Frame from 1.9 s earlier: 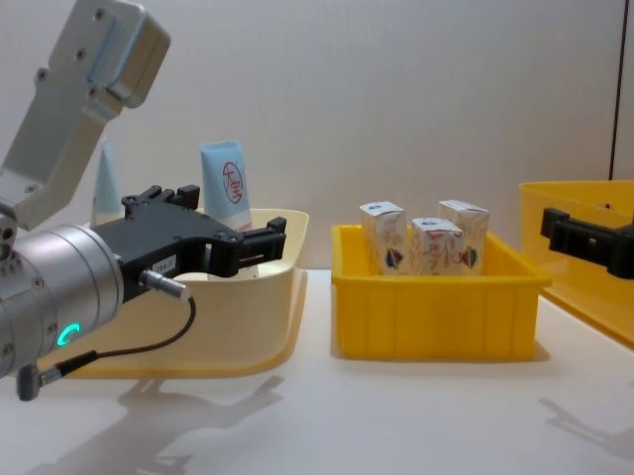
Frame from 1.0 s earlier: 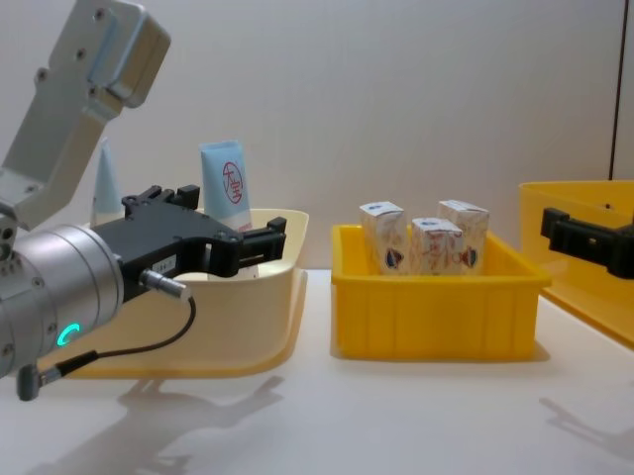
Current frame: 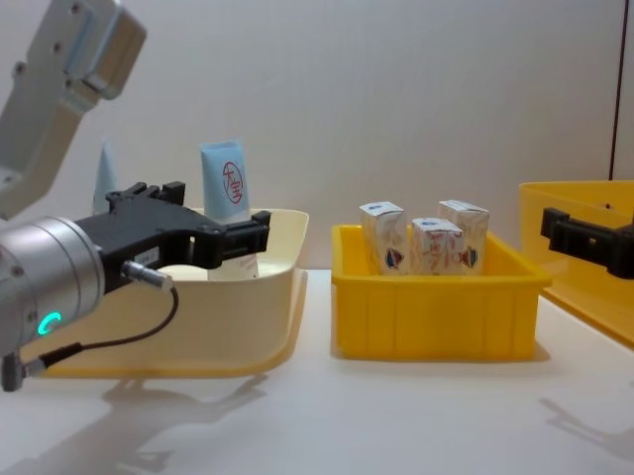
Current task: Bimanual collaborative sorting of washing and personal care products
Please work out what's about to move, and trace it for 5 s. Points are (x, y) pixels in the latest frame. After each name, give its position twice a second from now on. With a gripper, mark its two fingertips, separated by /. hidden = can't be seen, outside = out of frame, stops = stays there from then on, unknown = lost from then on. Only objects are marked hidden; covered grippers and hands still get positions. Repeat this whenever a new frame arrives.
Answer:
blue and white lotion tube: (229, 218) (229, 218) (229, 218) (229, 218) (229, 218) (228, 210) (225, 197) (223, 185) (265, 142) (317, 91) (401, 97)
left gripper: (175, 196)/(263, 231) (167, 201)/(249, 226) (163, 207)/(240, 225) (170, 209)/(244, 223) (185, 205)/(255, 215) (195, 192)/(256, 198) (200, 173)/(248, 177) (205, 154)/(240, 156) (247, 104)/(279, 102) (299, 46)/(330, 41) (383, 48)/(414, 41)

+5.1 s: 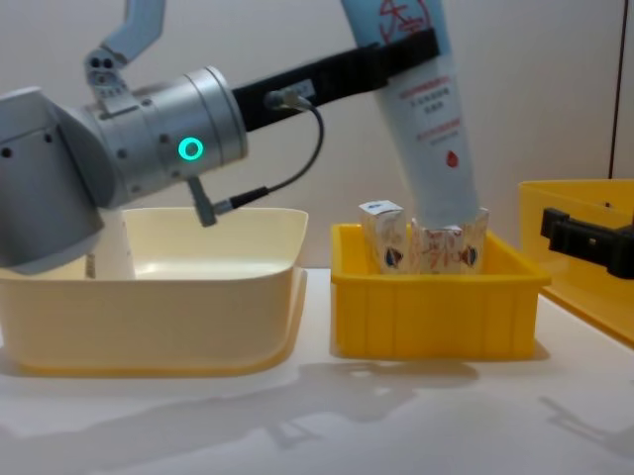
blue and white lotion tube: (419, 101) (436, 124) (425, 127) (422, 128) (420, 128) (420, 129) (420, 129) (421, 129) (428, 132) (456, 124) (486, 111)
left gripper: (401, 51)/(433, 44) (422, 79)/(453, 72) (412, 84)/(444, 79) (409, 86)/(440, 81) (408, 87)/(439, 82) (407, 87)/(439, 82) (407, 87)/(439, 82) (408, 87)/(440, 82) (402, 86)/(449, 81) (393, 85)/(461, 80) (391, 84)/(466, 80)
right gripper: (549, 226)/(632, 214) (546, 227)/(632, 215) (517, 223)/(607, 210) (471, 217)/(561, 202) (421, 206)/(511, 188) (393, 196)/(484, 175) (393, 193)/(477, 173) (404, 192)/(468, 178) (413, 193)/(468, 180) (442, 183)/(494, 172) (472, 170)/(522, 159)

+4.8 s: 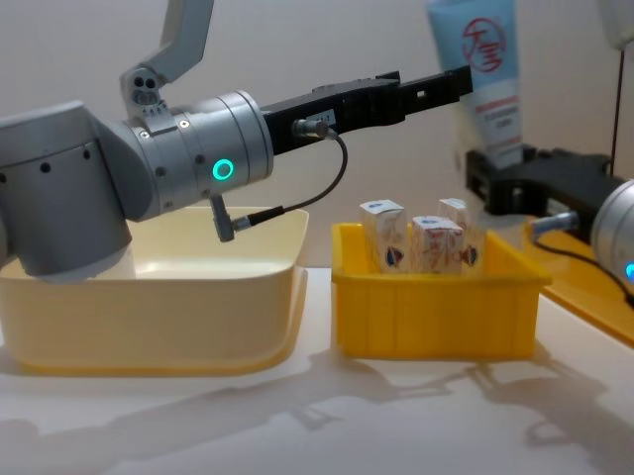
left gripper: (391, 84)/(466, 80) (391, 84)/(466, 80) (391, 84)/(466, 80) (391, 84)/(466, 80) (391, 84)/(466, 80) (391, 84)/(466, 80) (390, 86)/(464, 82) (387, 89)/(461, 86) (364, 108)/(439, 111) (309, 152)/(387, 167) (254, 185)/(335, 212)
right gripper: (472, 170)/(522, 159) outside outside outside outside outside outside outside outside outside (571, 202)/(632, 192)

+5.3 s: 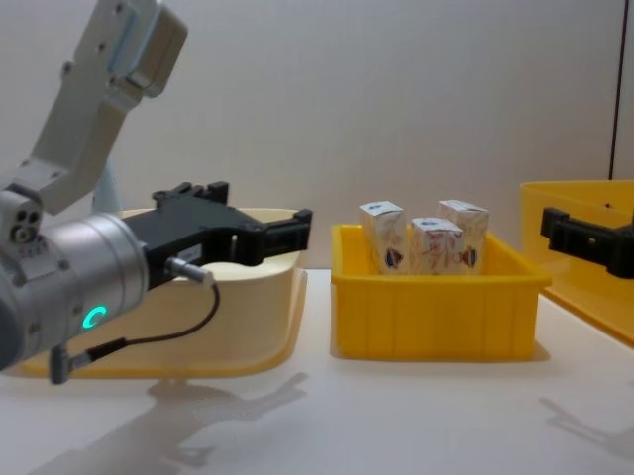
white soap box with red pattern: (436, 271) (436, 271) (436, 271) (436, 271) (436, 271) (436, 271) (435, 272) (433, 268) (448, 235) hidden hidden
left gripper: (220, 196)/(304, 230) (190, 200)/(278, 238) stops
right gripper: (549, 226)/(632, 214) (546, 228)/(632, 215) (521, 214)/(611, 201) (481, 216)/(567, 203) (437, 221)/(517, 208) (407, 240)/(481, 228) (395, 260)/(467, 250) (404, 253)/(459, 246) (426, 219)/(477, 216) outside outside

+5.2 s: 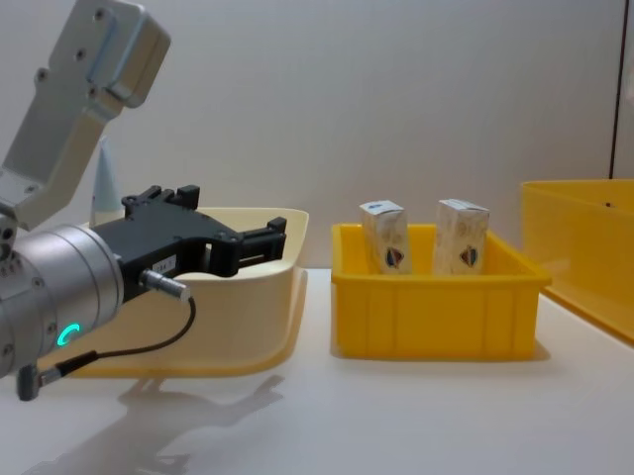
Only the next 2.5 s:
right gripper: outside outside outside outside (632, 166)/(632, 163) (632, 122)/(632, 119)

